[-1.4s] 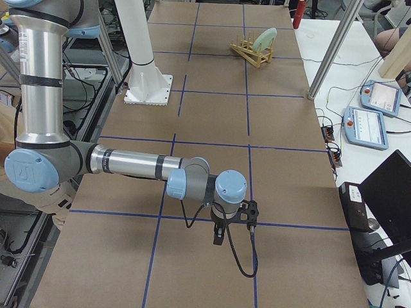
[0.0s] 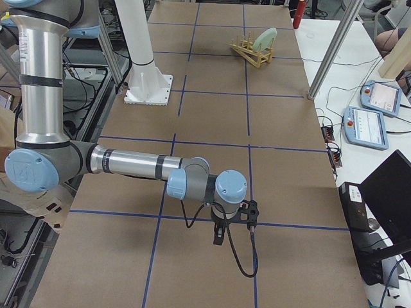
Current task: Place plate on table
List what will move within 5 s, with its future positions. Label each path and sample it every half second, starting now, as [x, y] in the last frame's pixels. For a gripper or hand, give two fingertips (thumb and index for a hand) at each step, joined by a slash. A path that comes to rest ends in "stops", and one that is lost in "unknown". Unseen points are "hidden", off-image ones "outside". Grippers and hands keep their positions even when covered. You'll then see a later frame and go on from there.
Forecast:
pale green plate: [265, 40] [265, 40] [265, 40] [265, 40] [265, 40] [264, 31] [263, 21] [245, 36] [226, 53] [217, 64] [218, 67]
right gripper: outside outside outside outside [272, 32]/[273, 30] [271, 22]/[272, 20] [270, 11]/[272, 9] [252, 32]/[253, 31] [233, 55]/[234, 56] [223, 70]/[223, 71] [224, 73]/[225, 74]
human hand: outside outside outside outside [31, 239]/[27, 246] [29, 240]/[25, 248] [26, 242]/[23, 250] stops

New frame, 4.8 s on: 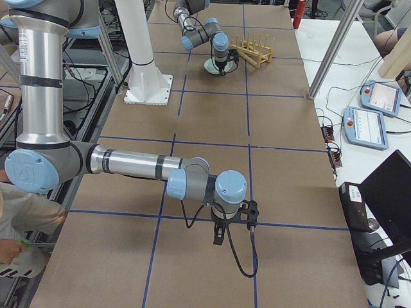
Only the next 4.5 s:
right gripper: [222, 73]/[222, 75] [227, 71]/[230, 72] outside outside outside outside outside outside outside outside

